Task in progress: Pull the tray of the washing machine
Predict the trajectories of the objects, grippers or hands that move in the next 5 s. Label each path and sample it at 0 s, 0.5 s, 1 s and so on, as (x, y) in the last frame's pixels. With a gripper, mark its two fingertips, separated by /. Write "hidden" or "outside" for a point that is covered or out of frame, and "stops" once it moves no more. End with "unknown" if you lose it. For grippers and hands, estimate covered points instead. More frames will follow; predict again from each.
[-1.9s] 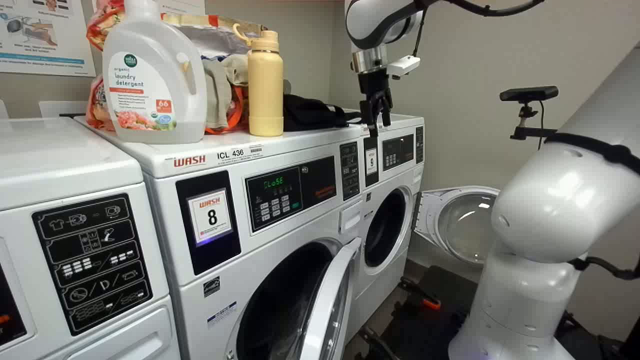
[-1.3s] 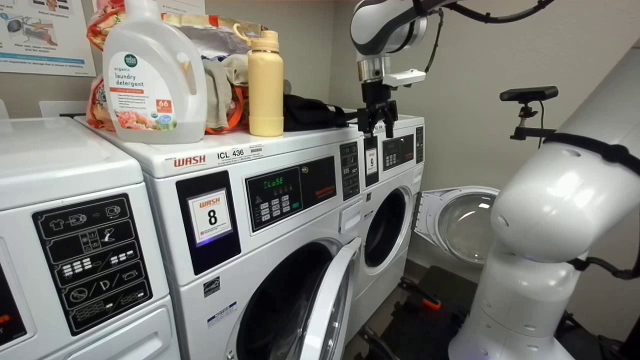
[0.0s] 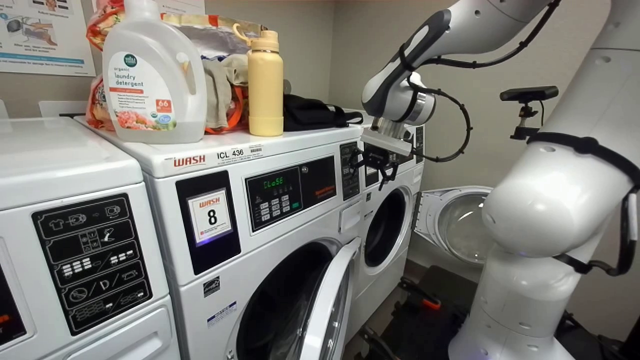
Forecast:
gripper: (378, 189)/(353, 181) (382, 197)/(359, 185) (379, 207)/(358, 193) (379, 211)/(358, 198) (375, 212)/(356, 199) (373, 215)/(354, 202) (373, 219)/(355, 206) (373, 220)/(355, 206) stops

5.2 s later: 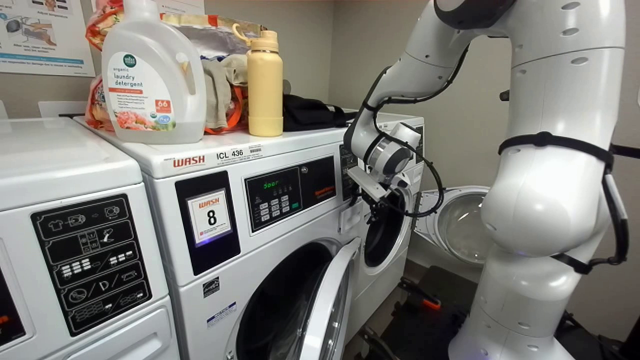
white detergent tray: (350, 217) (350, 217) (350, 217) (351, 217) (351, 218) (352, 218) (354, 219) (355, 219) (358, 221) (363, 222) (367, 224)
gripper: (369, 223)/(353, 207) (371, 222)/(353, 207) (372, 222)/(354, 207) (372, 223)/(353, 208) (372, 225)/(352, 212) (373, 225)/(351, 213) (371, 227)/(349, 216) (375, 233)/(351, 224) (378, 235)/(354, 226) (391, 243)/(366, 235) (401, 251)/(375, 244)

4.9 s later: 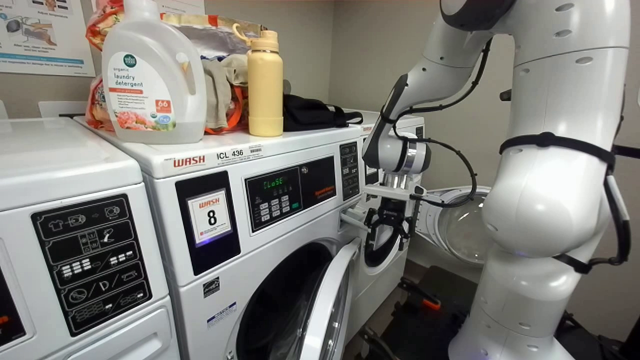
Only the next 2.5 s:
gripper: (400, 250)/(374, 242) (401, 250)/(375, 242) (398, 241)/(373, 231) (399, 226)/(375, 215) (400, 200)/(374, 190) (396, 175)/(368, 167)

